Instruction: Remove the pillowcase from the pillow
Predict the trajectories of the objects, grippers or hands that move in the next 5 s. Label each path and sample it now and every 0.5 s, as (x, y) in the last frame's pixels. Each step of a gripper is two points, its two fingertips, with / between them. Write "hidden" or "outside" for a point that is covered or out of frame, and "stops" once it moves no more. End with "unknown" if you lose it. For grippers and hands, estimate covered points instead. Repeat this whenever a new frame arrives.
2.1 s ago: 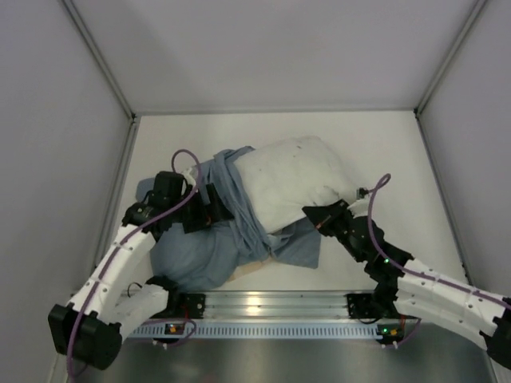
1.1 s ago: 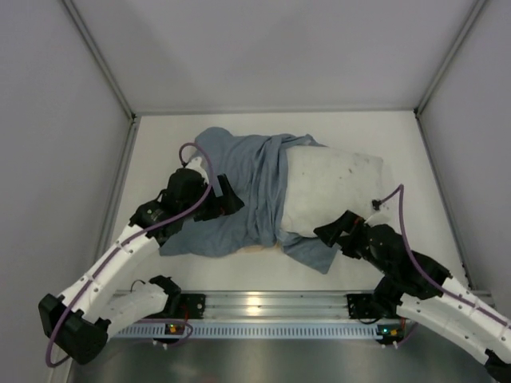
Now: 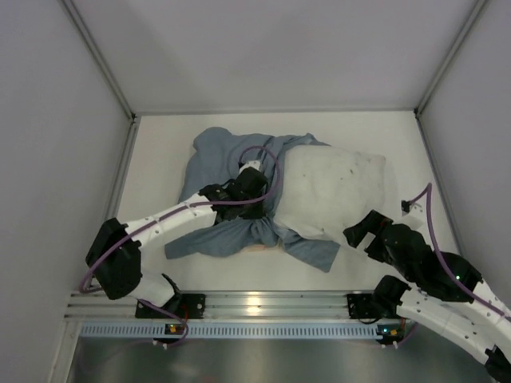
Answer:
white pillow: (294, 191) (284, 191) (278, 193) (273, 192) (292, 192) (322, 191) (334, 186) (344, 184) (360, 187) (377, 192) (401, 212)
blue-grey pillowcase: (240, 199) (230, 196) (223, 197) (217, 202) (232, 208) (253, 212) (261, 210) (270, 208) (285, 209) (295, 212) (285, 222)
robot's left gripper: (263, 212)/(263, 212) (238, 199)/(238, 199) (235, 201)/(235, 201) (231, 212)/(231, 212) (228, 220)/(231, 220) (228, 214)/(228, 214) (217, 216)/(239, 206) (208, 225)/(229, 213) (232, 245)/(252, 239) (238, 237)/(238, 237) (194, 203)/(194, 203)
robot's right gripper: (346, 230)/(371, 242) (332, 240)/(355, 250) (324, 239)/(348, 248) (320, 233)/(320, 234) (339, 212)/(339, 212) (394, 206)/(395, 206) (392, 190)/(393, 190) (440, 188)/(441, 188) (439, 185)/(440, 185) (450, 186)/(451, 186) (507, 195)/(508, 196)

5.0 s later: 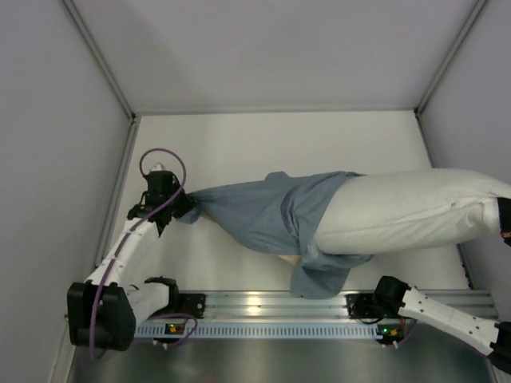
white pillow: (402, 212) (400, 209) (399, 218) (395, 216) (395, 224) (396, 222) (396, 220) (396, 218) (396, 215) (395, 210) (387, 207)
blue-grey pillowcase: (285, 222) (269, 213) (259, 215) (250, 215) (268, 218) (264, 218) (260, 217) (258, 215) (256, 212) (258, 205) (257, 197)
robot's left gripper: (194, 203)/(194, 203) (166, 195)/(166, 195) (146, 195)/(146, 195) (139, 187)/(139, 187) (195, 170)/(206, 163) (232, 197)/(250, 204) (265, 238)/(282, 253) (263, 250)/(282, 265) (267, 259)/(285, 278) (269, 255)/(272, 256) (242, 218)/(242, 218)
robot's right gripper: (508, 195)/(508, 196) outside outside outside outside outside (509, 195)/(509, 195) stops

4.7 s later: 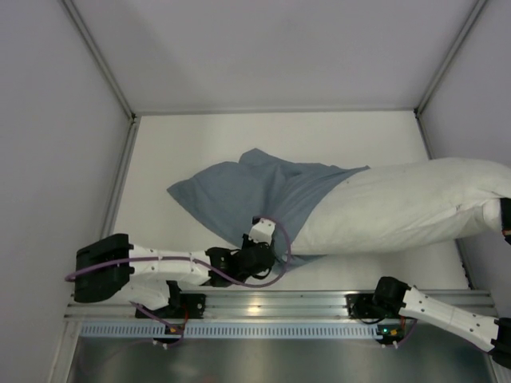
white pillow: (395, 208) (383, 207) (370, 207) (366, 212) (378, 228) (359, 213) (323, 203) (332, 195) (351, 186) (368, 172) (360, 168)
blue-grey pillowcase: (259, 201) (256, 196) (239, 199) (227, 198) (205, 191) (195, 191) (175, 193) (168, 192) (164, 191) stops
robot's left gripper: (265, 249)/(265, 249) (236, 207)/(236, 207) (201, 192)/(201, 192) (177, 188)/(177, 188) (134, 173)/(134, 173) (138, 167)/(138, 167) (164, 196)/(186, 180) (260, 218)/(260, 218) (295, 247)/(295, 247) (303, 191)/(303, 191) (294, 168)/(294, 168)
robot's right gripper: (509, 195)/(509, 196) (506, 196)/(507, 197) (502, 197)/(502, 197) (506, 197)/(506, 197) outside (453, 149)/(454, 149) (401, 162)/(403, 162) (434, 167)/(436, 168) (441, 179)/(442, 179) (413, 208)/(414, 209) (374, 233)/(375, 233)

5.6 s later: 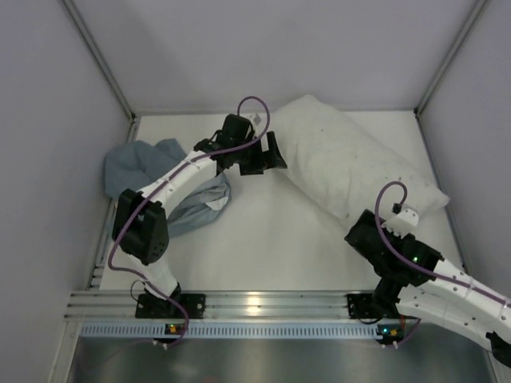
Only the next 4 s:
white pillow: (350, 164) (345, 163) (339, 162) (337, 161) (336, 160) (329, 157) (319, 162) (313, 165) (313, 165)
robot's left gripper: (264, 173)/(286, 167) (241, 212)/(262, 208) (239, 244)/(241, 253) (242, 255)/(229, 267) (239, 262)/(222, 278) (241, 261)/(225, 276) (241, 261)/(226, 275) (243, 260)/(232, 272) (243, 257)/(233, 268)
robot's right gripper: (353, 228)/(381, 243) (346, 230)/(373, 243) (320, 244)/(340, 253) (316, 232)/(330, 240) (318, 230)/(334, 238) (291, 240)/(316, 238) (262, 228)/(287, 221) (300, 263)/(318, 256) (303, 253)/(320, 248)

